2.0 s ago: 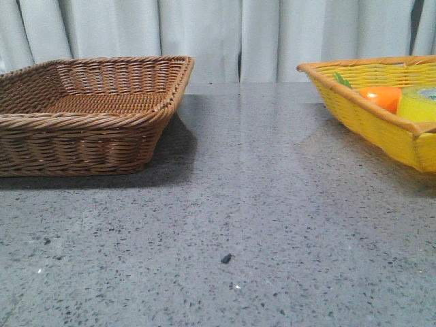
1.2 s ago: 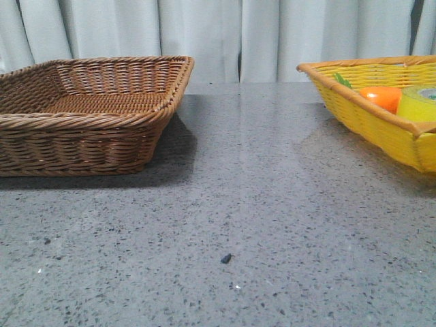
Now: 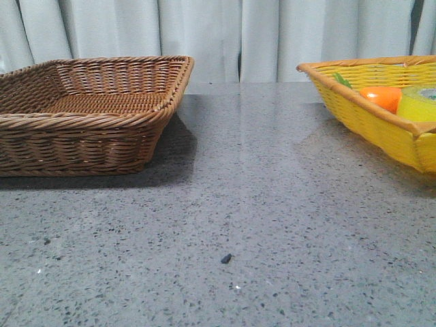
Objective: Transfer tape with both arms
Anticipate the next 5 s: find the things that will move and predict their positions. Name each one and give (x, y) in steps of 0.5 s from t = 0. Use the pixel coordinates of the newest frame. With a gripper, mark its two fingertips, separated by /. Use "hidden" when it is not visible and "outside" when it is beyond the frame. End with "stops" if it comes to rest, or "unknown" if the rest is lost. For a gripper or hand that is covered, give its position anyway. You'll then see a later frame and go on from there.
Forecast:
yellow tape roll: (428, 111) (428, 111) (428, 111) (428, 111) (428, 111) (428, 111) (431, 113) (434, 115) (400, 97) (338, 70) (292, 85)
right gripper: outside outside outside outside outside (411, 110)/(435, 109) (412, 118)/(434, 117) (413, 127)/(431, 127) (364, 104)/(381, 104) (283, 73)/(300, 73) (228, 87)/(247, 86)

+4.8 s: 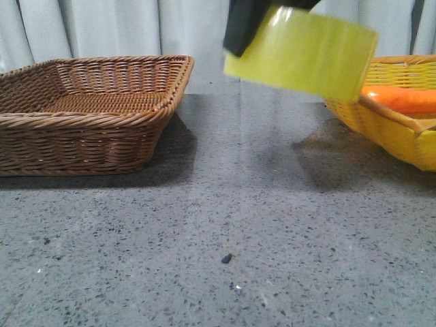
yellow tape roll: (300, 54) (279, 133) (274, 146) (272, 149) (272, 149) (272, 149) (272, 149) (269, 149) (263, 149) (221, 51) (124, 32)
left gripper: outside outside outside outside outside outside (262, 90)/(300, 104) (274, 125)/(306, 139) (285, 151)/(309, 165) outside (106, 49)/(125, 60)
right gripper: (234, 55)/(252, 55) (219, 136)/(240, 134) (211, 130)/(247, 131) (218, 81)/(241, 85) outside outside outside outside outside outside outside

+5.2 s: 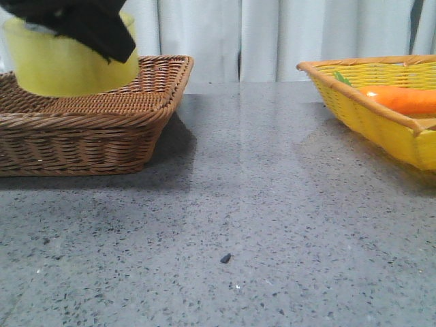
yellow tape roll: (72, 54) (85, 112) stops
left gripper: (106, 49)/(125, 60) (112, 109)/(134, 114) (95, 33)/(123, 38) outside outside outside outside outside outside outside outside

